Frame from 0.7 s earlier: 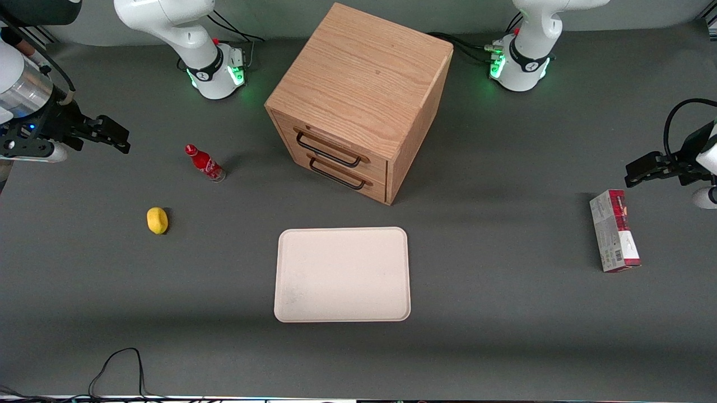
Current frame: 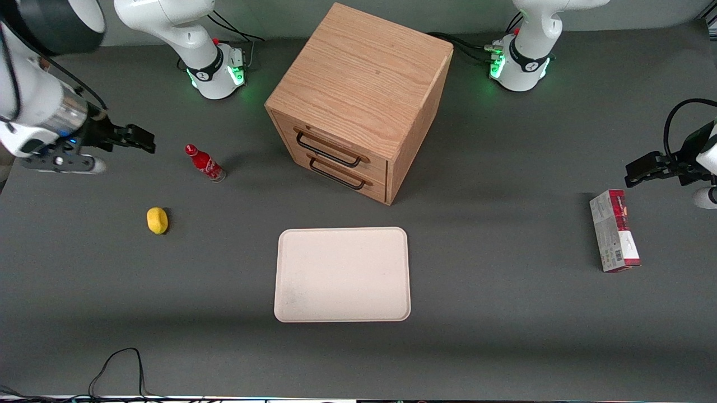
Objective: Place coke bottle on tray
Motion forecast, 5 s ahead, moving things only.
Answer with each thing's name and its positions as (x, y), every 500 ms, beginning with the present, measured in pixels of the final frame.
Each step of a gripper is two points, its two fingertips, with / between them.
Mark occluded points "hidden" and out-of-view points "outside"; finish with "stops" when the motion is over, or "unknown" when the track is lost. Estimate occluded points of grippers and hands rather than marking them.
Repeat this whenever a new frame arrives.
red coke bottle: (206, 163) (206, 163) (206, 163) (198, 176) (186, 192) (175, 209) (224, 249) (270, 287) (285, 295) (290, 300) (291, 300)
left gripper: (154, 151)/(155, 137) (179, 150)/(180, 137) (204, 149)/(206, 138) (199, 161)/(202, 148) (184, 176)/(187, 162) (169, 192)/(171, 176) (221, 234)/(225, 218) (270, 275)/(275, 261) (287, 285)/(291, 271) (291, 289)/(294, 276) (267, 283)/(271, 269)

